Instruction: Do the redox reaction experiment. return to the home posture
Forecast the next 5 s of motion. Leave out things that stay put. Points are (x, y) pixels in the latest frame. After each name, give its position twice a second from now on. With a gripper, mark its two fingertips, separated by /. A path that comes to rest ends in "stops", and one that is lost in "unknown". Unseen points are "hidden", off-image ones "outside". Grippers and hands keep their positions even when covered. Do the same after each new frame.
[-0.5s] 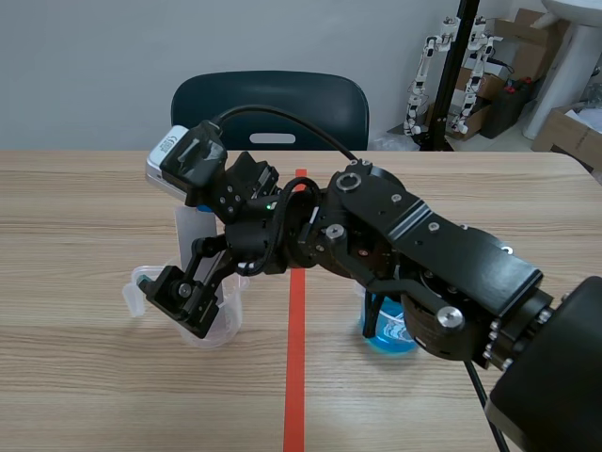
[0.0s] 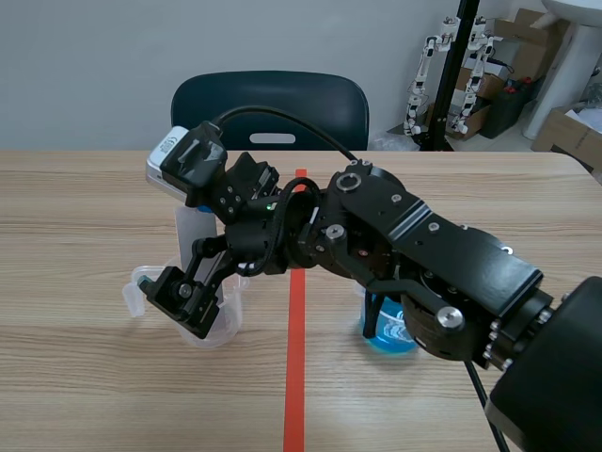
robot's left gripper: outside outside outside outside/(101, 401) outside/(96, 233) (35, 160)/(146, 223) stops
robot's right gripper: (152, 272)/(205, 203) (164, 233)/(229, 157) (317, 168)/(398, 97) (481, 203)/(579, 139) (546, 168)/outside (530, 176)/outside (524, 163)/outside (529, 188)/outside stops

